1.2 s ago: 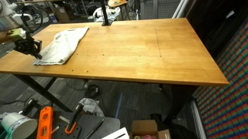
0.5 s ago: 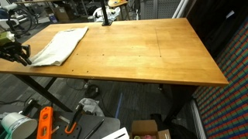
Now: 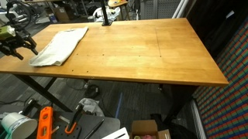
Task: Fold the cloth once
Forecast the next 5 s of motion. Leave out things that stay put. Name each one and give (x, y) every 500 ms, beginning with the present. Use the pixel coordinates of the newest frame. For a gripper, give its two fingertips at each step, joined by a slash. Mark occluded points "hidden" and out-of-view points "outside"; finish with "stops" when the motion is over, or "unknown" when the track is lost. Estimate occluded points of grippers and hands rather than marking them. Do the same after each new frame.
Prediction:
gripper: (37, 54)/(23, 59) (44, 38)/(29, 44) (54, 35)/(41, 39) (61, 37)/(49, 40) (66, 36)/(55, 37) (70, 36)/(61, 37) (72, 37)/(63, 37) (77, 36)/(68, 36) (77, 36)/(68, 36) (74, 35)/(64, 35) (64, 31)/(52, 32)

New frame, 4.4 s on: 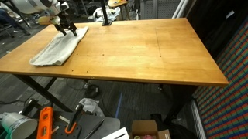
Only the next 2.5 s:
gripper: (76, 35)/(66, 35) (66, 31)/(55, 33) (56, 29)/(41, 31) (52, 23)/(35, 24) (47, 24)/(27, 26) (43, 26)/(24, 28)

